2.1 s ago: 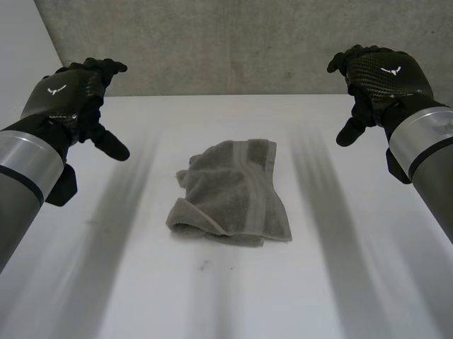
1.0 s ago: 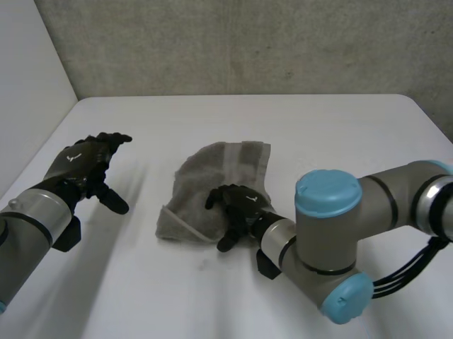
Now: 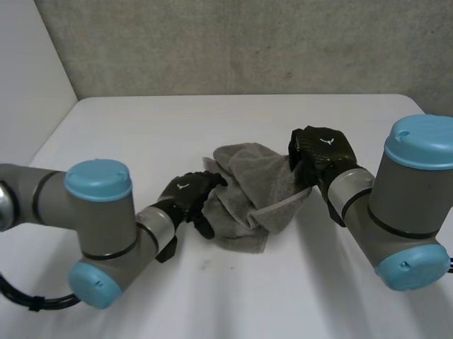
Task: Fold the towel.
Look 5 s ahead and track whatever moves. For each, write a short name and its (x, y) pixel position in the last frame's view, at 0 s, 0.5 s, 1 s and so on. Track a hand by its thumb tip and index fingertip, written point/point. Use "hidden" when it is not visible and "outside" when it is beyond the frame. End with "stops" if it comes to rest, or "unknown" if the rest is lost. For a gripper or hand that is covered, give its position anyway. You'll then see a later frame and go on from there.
gray towel: (255, 195) (246, 190) (237, 186) (236, 93) (241, 160) (239, 184) (235, 186) (231, 188) (230, 188) (228, 189) (237, 169)
left robot hand: (210, 236)/(226, 184) (187, 194)/(200, 165) (163, 153)/(174, 146) (140, 39)/(150, 34) (167, 165)/(178, 155) (161, 199)/(172, 190) (144, 195)/(153, 187) (132, 186)/(141, 179) (129, 168)/(138, 161) (125, 150)/(134, 144) (88, 127)/(98, 119)
right robot hand: (300, 177)/(292, 169) (307, 165)/(299, 158) (314, 153)/(305, 146) (315, 67)/(306, 59) (304, 160)/(295, 153) (305, 193)/(296, 187) (308, 198)/(300, 192) (315, 204)/(307, 198) (327, 211)/(318, 203) (339, 218)/(330, 209) (408, 127)/(396, 121)

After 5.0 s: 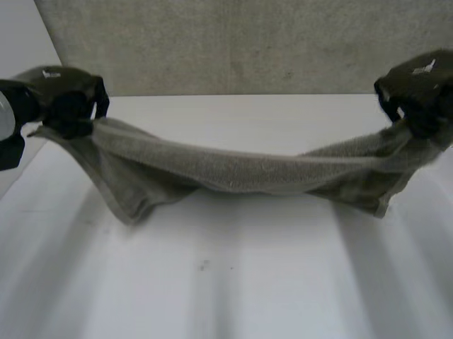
gray towel: (237, 169) (251, 161) (232, 97) (245, 150) (257, 203) (261, 207) (263, 204) (263, 203) (263, 203) (263, 203) (284, 206)
left robot hand: (88, 127)/(98, 119) (123, 99)/(133, 94) (113, 97)/(124, 91) (118, 138)/(129, 132) (123, 180)/(134, 173) (135, 173)/(149, 154) (133, 161)/(158, 115) (133, 168)/(162, 119) (135, 181)/(163, 135) (134, 194)/(163, 151) (129, 195)/(155, 155)
right robot hand: (408, 127)/(396, 121) (360, 102)/(351, 96) (346, 109)/(337, 102) (363, 158)/(353, 150) (381, 207)/(369, 197) (384, 198)/(371, 177) (399, 181)/(382, 135) (396, 196)/(378, 146) (389, 218)/(370, 171) (389, 251)/(372, 207) (418, 211)/(408, 190)

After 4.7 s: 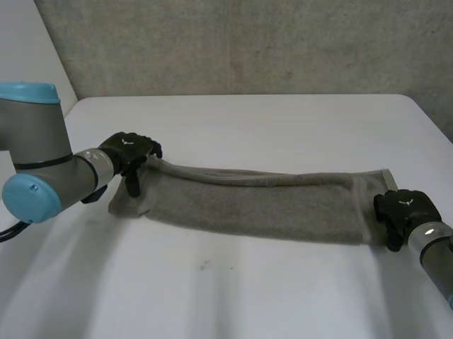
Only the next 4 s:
gray towel: (263, 203) (298, 208) (287, 211) (270, 212) (268, 211) (266, 209) (260, 208) (248, 208) (241, 208)
left robot hand: (134, 194)/(159, 157) (125, 196)/(152, 154) (121, 200)/(148, 155) (157, 195)/(185, 146) (184, 193)/(207, 142) (187, 197)/(202, 149) (197, 198)/(207, 148) (214, 194)/(229, 136) (224, 191)/(241, 129)
right robot hand: (393, 248)/(380, 220) (435, 186)/(427, 170) (308, 208)/(298, 197) (276, 221)/(257, 182) (323, 210)/(304, 165) (331, 211)/(317, 185) (327, 209)/(316, 187) (305, 204)/(291, 162) (292, 201)/(277, 147)

